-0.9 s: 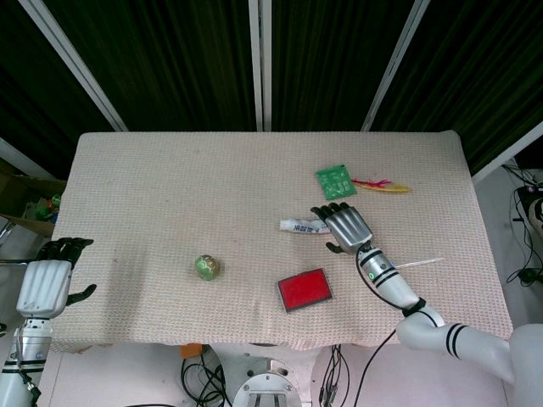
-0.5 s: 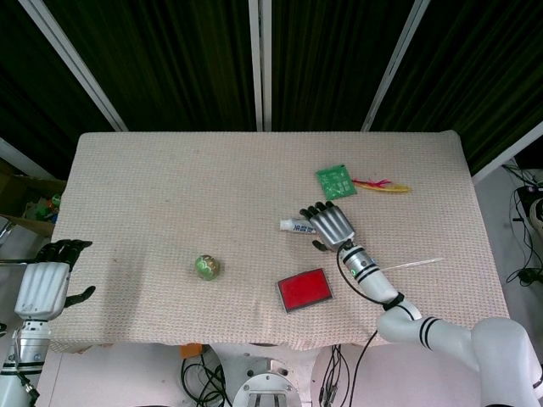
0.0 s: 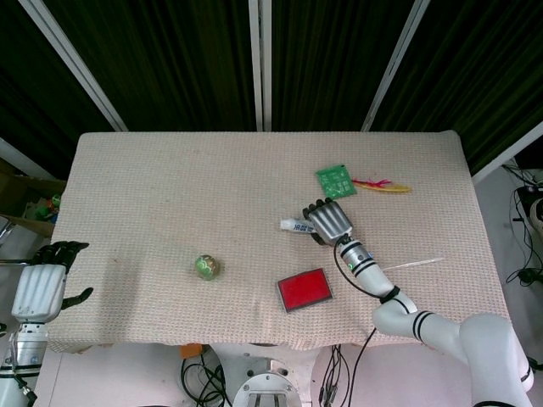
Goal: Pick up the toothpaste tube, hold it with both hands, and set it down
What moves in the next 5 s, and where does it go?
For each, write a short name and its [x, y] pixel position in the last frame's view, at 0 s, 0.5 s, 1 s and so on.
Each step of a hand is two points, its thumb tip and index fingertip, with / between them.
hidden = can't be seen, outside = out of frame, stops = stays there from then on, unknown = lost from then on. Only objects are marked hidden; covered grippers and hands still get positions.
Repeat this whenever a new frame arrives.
white toothpaste tube: [311, 226] [310, 218] [305, 216] [301, 221] [290, 221] [276, 218] [267, 217] [265, 217] stops
left robot hand: [92, 289]/[88, 244] [92, 288]/[90, 244] [101, 281]/[100, 236] [158, 250]/[166, 208] [213, 241]/[228, 206] [237, 230]/[250, 204] [242, 229]/[252, 206] [241, 227]/[249, 210] [241, 227]/[247, 211] [240, 227]/[246, 212] [240, 229]/[245, 216]
right robot hand: [312, 234]/[305, 215] [311, 224]/[306, 214] [307, 219]/[303, 211] [303, 227]/[295, 214] [291, 228]/[283, 214] [277, 226]/[270, 211] [267, 226]/[259, 210] [265, 226]/[258, 210] [263, 226]/[256, 211] stops

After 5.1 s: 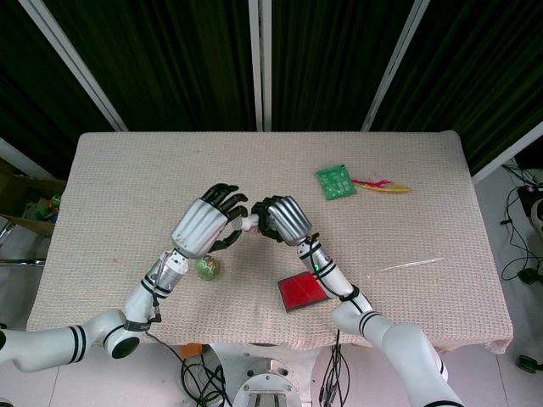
white toothpaste tube: [262, 220] [263, 222] [263, 222] [265, 222] [265, 222] [265, 223] [264, 226] [269, 226] [283, 217] stops
left robot hand: [240, 230]/[245, 216] [239, 231]/[246, 218] [238, 231]/[244, 218] [236, 231]/[243, 218] [235, 228]/[242, 217] [233, 224]/[243, 212] [233, 221]/[249, 205] [221, 218]/[236, 200] [187, 211]/[198, 188] [146, 215]/[151, 192] [103, 237]/[96, 207]
right robot hand: [260, 228]/[254, 213] [261, 229]/[255, 215] [262, 229]/[255, 215] [263, 229]/[256, 215] [264, 229]/[257, 215] [264, 230]/[257, 216] [263, 232]/[255, 219] [268, 231]/[259, 218] [283, 222]/[273, 209] [287, 220]/[273, 199] [362, 218]/[351, 180]

